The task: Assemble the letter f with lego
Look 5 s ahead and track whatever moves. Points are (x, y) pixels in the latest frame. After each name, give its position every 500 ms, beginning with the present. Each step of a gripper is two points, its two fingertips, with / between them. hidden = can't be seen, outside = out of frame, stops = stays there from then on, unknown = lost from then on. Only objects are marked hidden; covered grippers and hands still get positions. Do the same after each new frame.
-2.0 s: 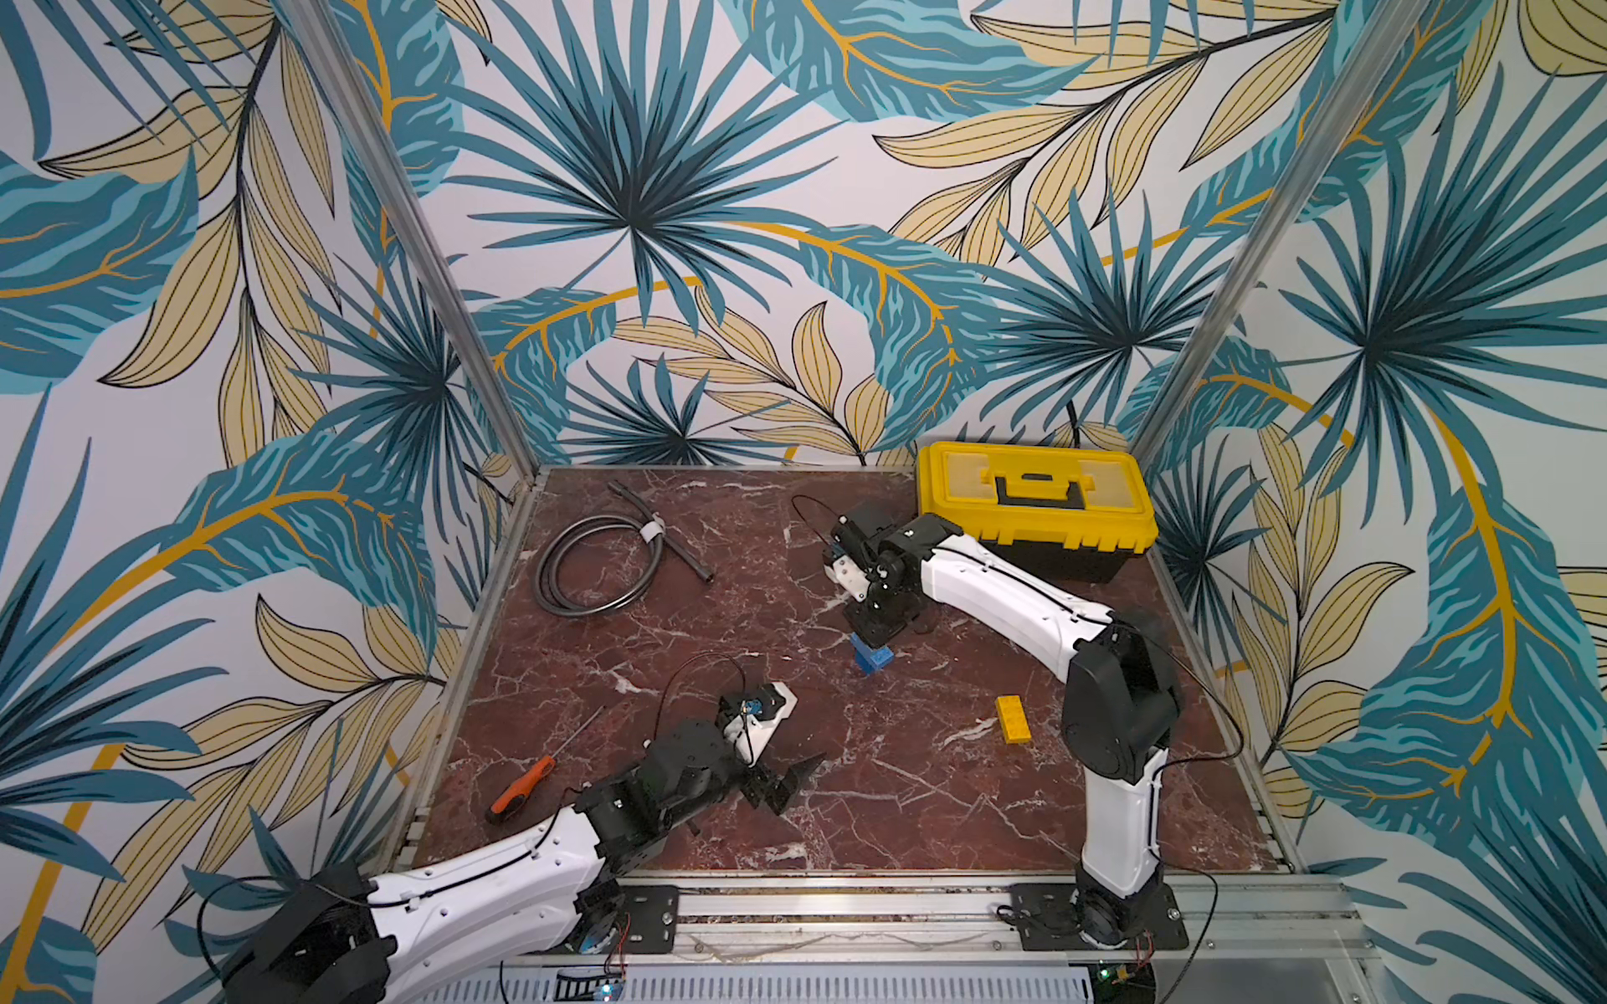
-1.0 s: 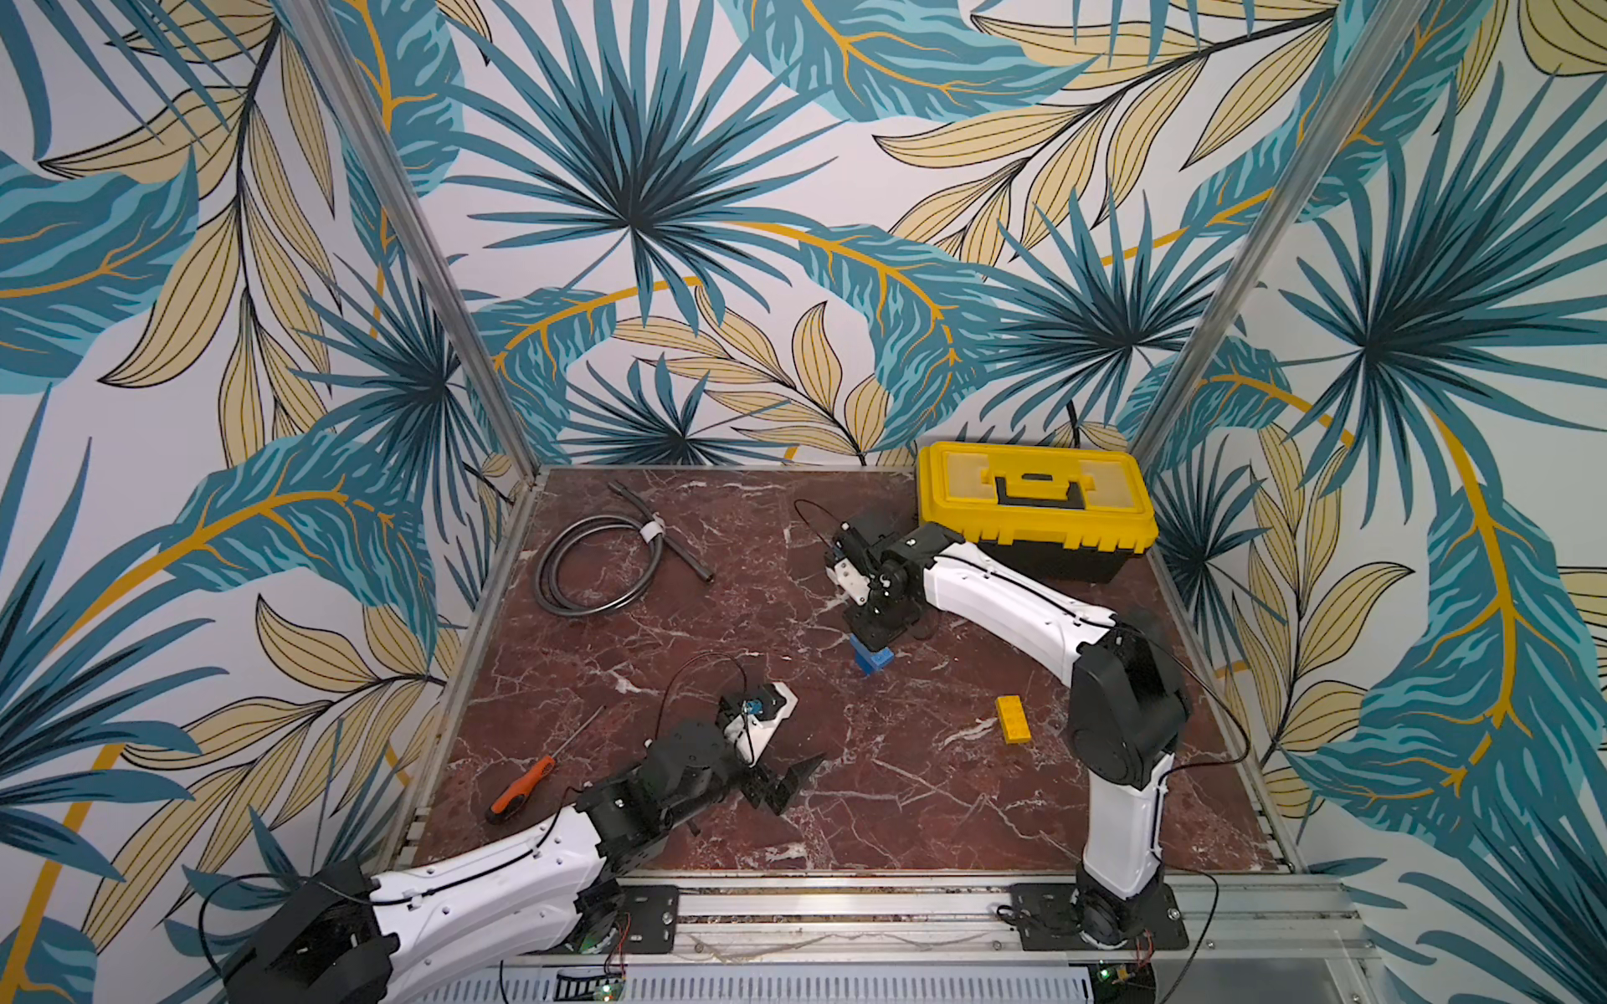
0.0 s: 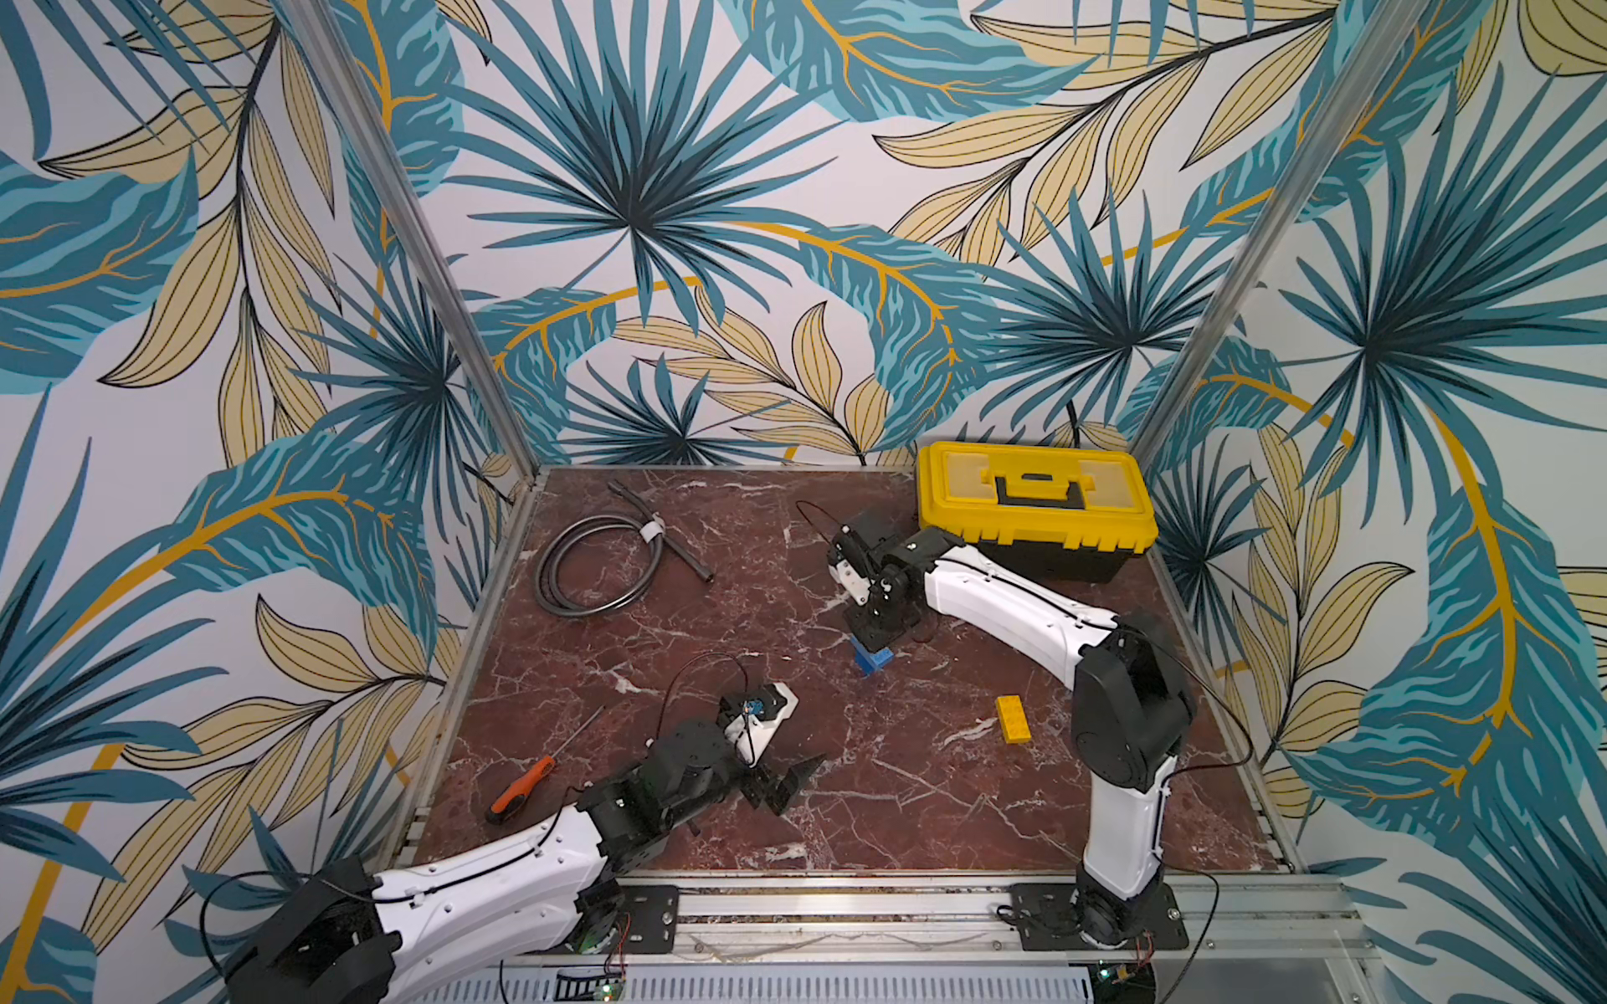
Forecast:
yellow lego brick: (1012, 718) (1012, 718) (1012, 718) (1012, 718) (1012, 718) (1012, 718) (1012, 719) (1005, 709) (972, 668) (932, 630) (912, 631)
robot's left gripper: (779, 706)/(822, 757) (780, 709)/(823, 761) (789, 718)/(827, 773) (805, 730)/(836, 791) stops
robot's right gripper: (864, 639)/(881, 626) (863, 634)/(887, 617) (923, 648)/(955, 634) (993, 694)/(1033, 690) (991, 703)/(1025, 702) (994, 705)/(1024, 705) (998, 708)/(1022, 708) (998, 707)/(1018, 707) (964, 646)/(983, 645) (918, 619)/(936, 612) (890, 615)/(907, 606)

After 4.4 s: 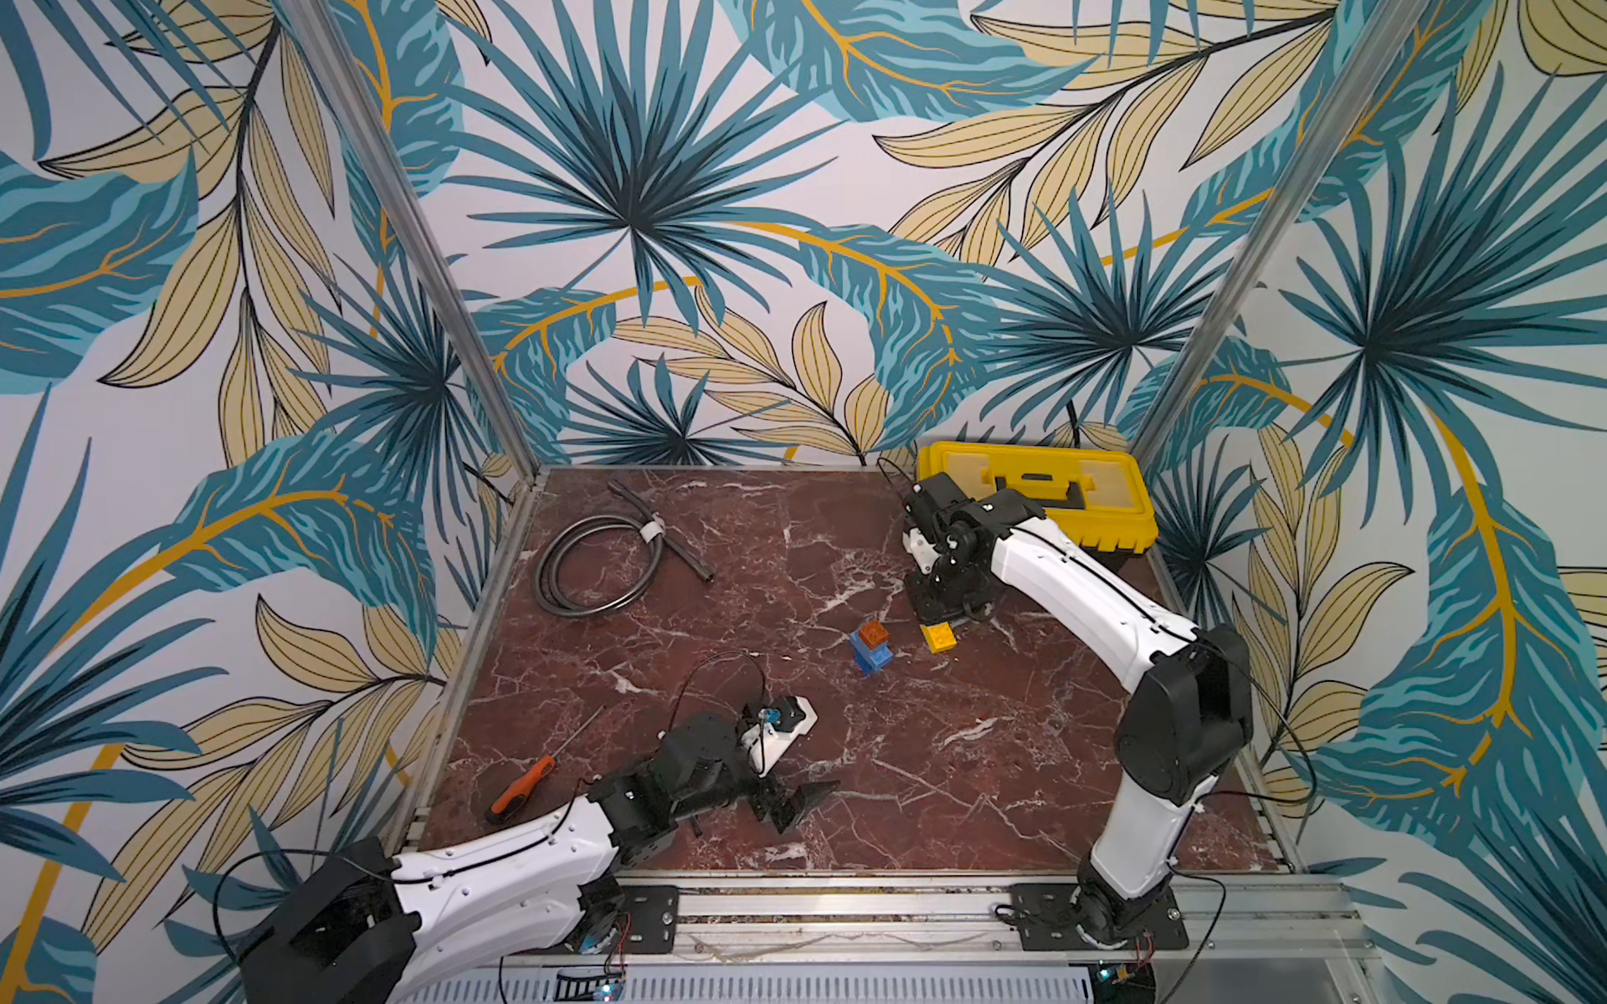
yellow lego brick: (934, 630) (915, 631) (895, 632) (884, 633) stops
robot's right gripper: (922, 619)/(940, 613) (893, 615)/(910, 606) (878, 623)/(894, 612) (868, 630)/(884, 618) stops

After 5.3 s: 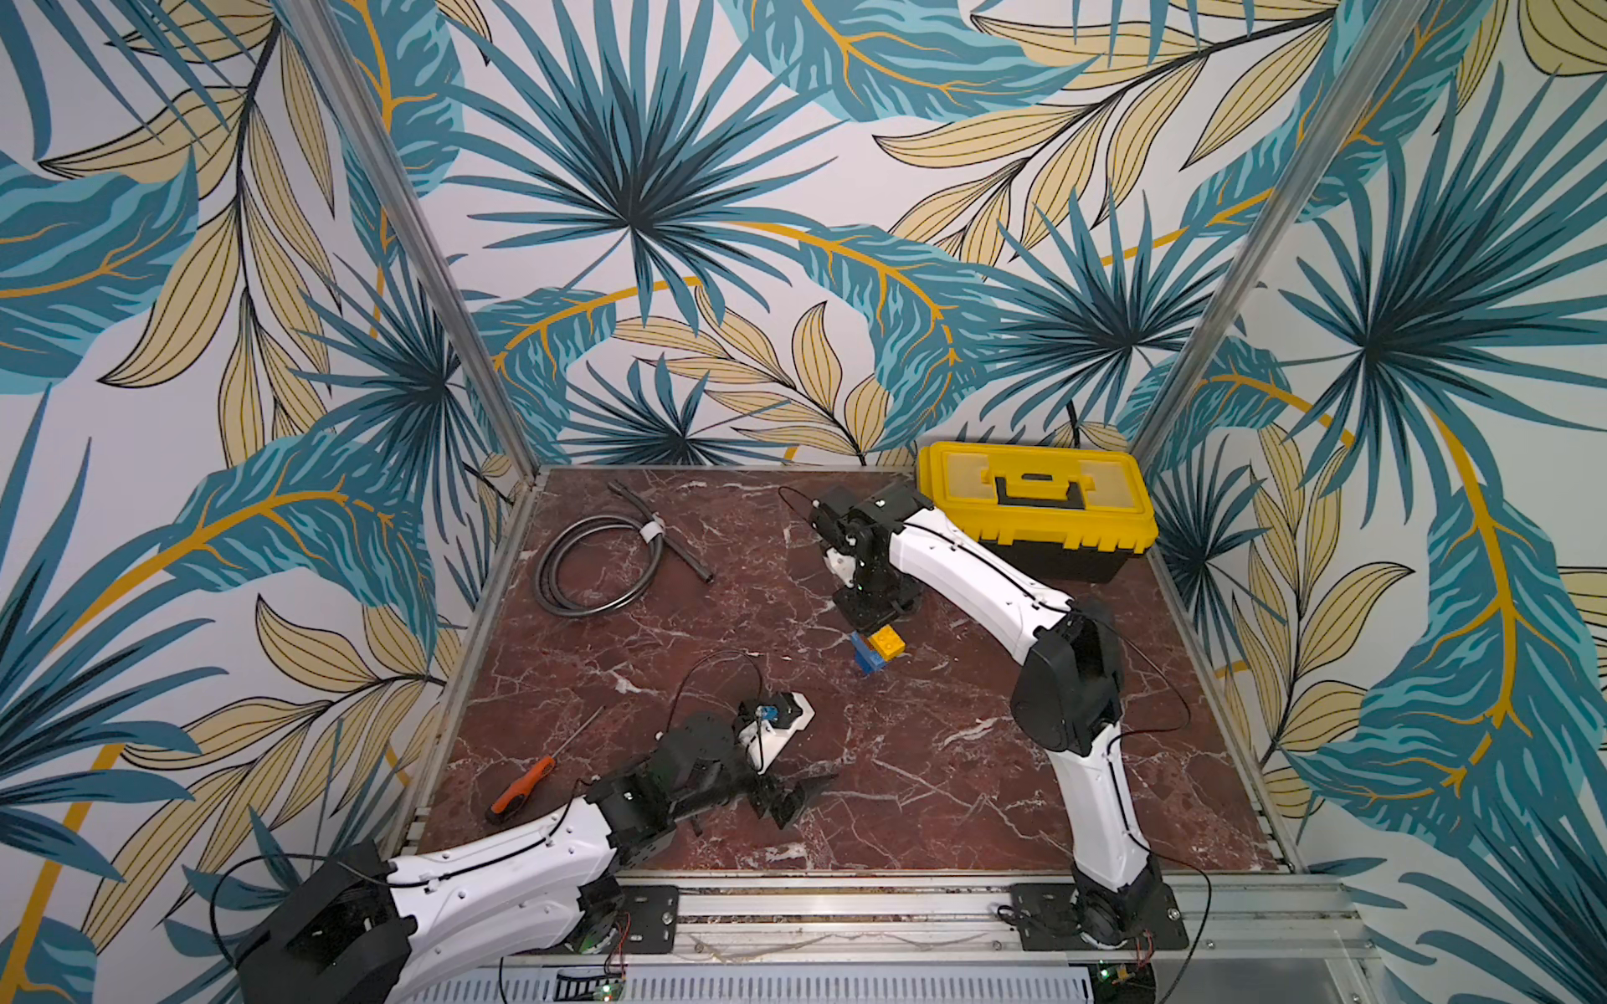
robot's right gripper: (869, 637)/(884, 626) (867, 635)/(883, 624) (867, 632)/(883, 622) (866, 630)/(883, 619) (863, 633)/(888, 619) (873, 651)/(899, 636) (873, 652)/(892, 642) (875, 651)/(892, 643) (875, 654)/(893, 649) stops

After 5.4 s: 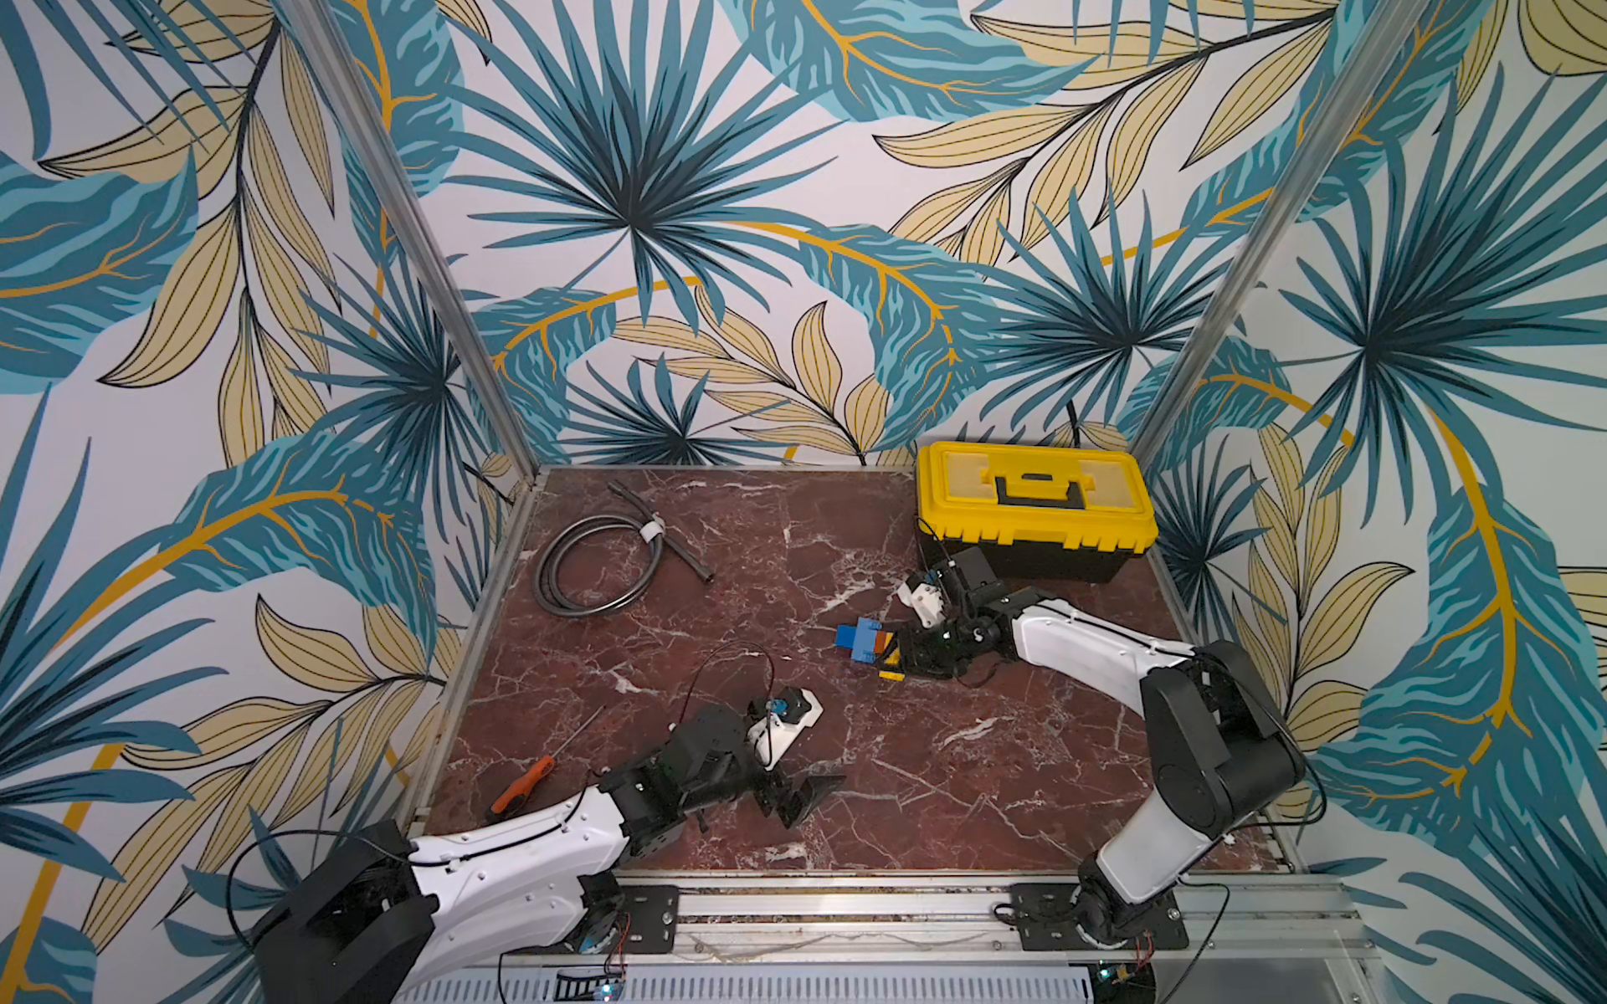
small brown lego brick: (884, 645) (876, 651) (869, 658) hidden hidden hidden hidden (844, 625) stops
yellow lego brick: (894, 655) (883, 664) (871, 673) hidden hidden hidden hidden (851, 612) stops
robot's left gripper: (806, 724)/(841, 780) (809, 725)/(844, 780) (808, 725)/(844, 779) (812, 719)/(848, 773) (812, 719)/(848, 773) (812, 719)/(848, 773) (812, 719)/(848, 773) (812, 719)/(848, 773) (818, 670)/(862, 722) (789, 551)/(847, 586) (616, 535)/(681, 539)
robot's right gripper: (879, 665)/(896, 668) (879, 664)/(898, 667) (878, 682)/(885, 682) (852, 701)/(858, 700) (860, 678)/(865, 678) (869, 654)/(874, 654) (861, 633)/(868, 632) (855, 627)/(863, 625) (886, 593)/(909, 587) (964, 592)/(1030, 587) (1014, 585)/(1085, 588)

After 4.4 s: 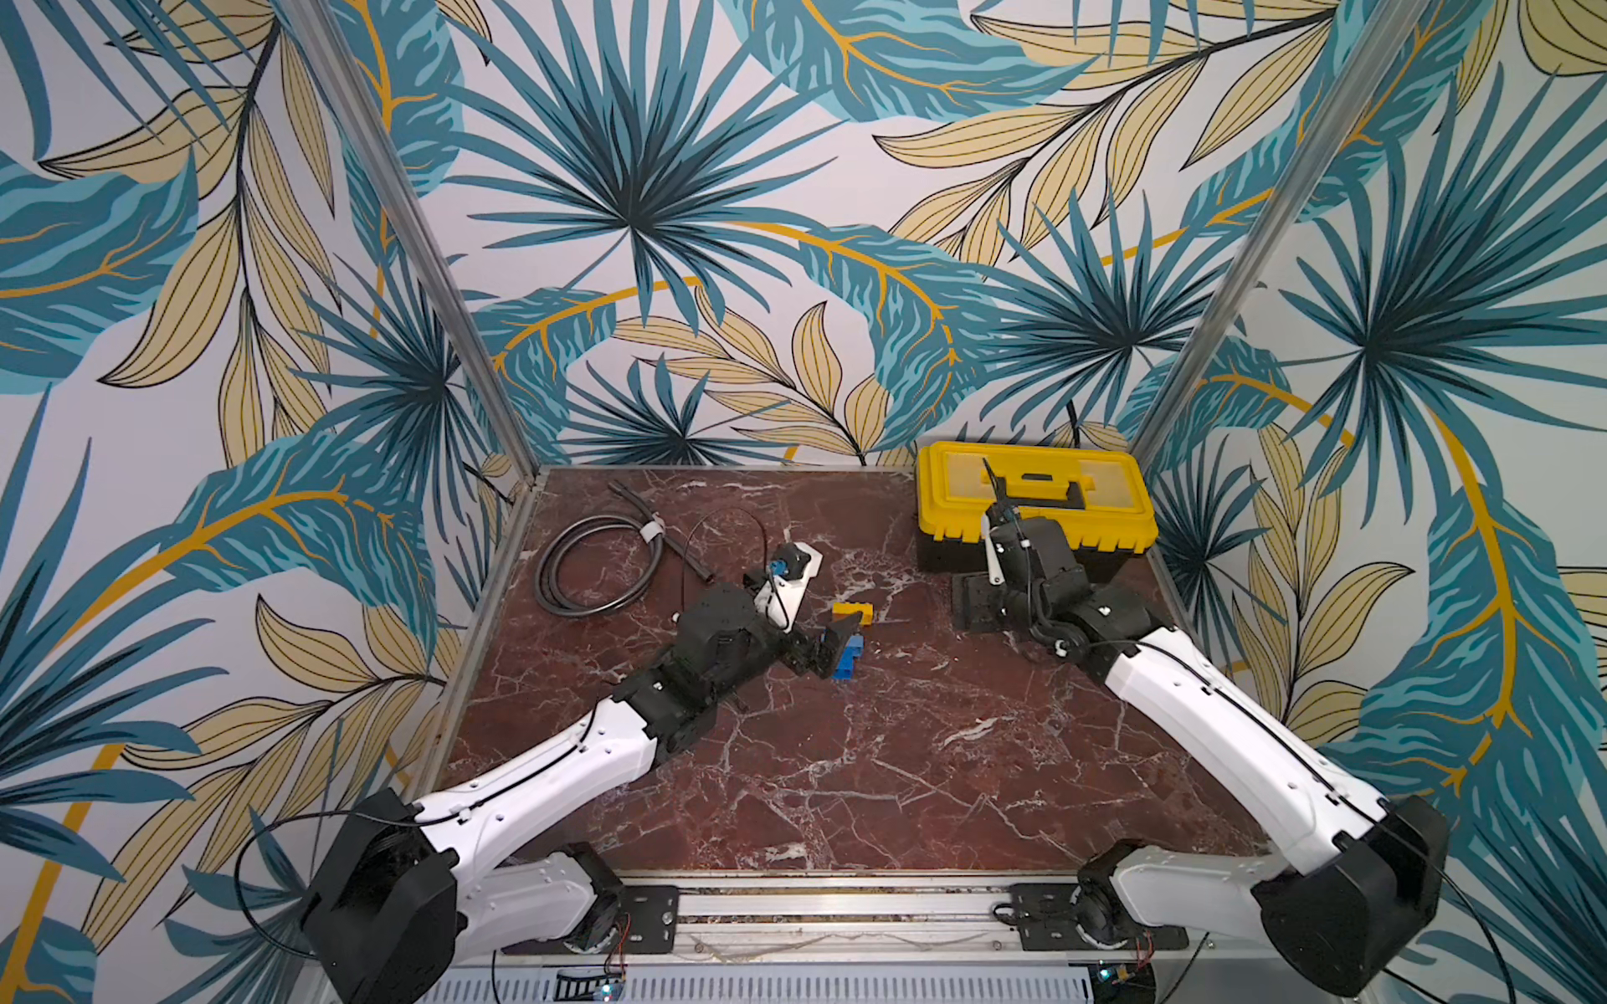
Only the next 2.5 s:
robot's left gripper: (804, 579)/(857, 618) (643, 516)/(708, 525) (589, 600)/(650, 599) (613, 604)/(668, 609) stops
robot's right gripper: (950, 591)/(1006, 584) (1006, 585)/(1077, 585) (1012, 599)/(1079, 603) (1017, 590)/(1082, 593) (1013, 595)/(1074, 598) (1008, 596)/(1068, 598)

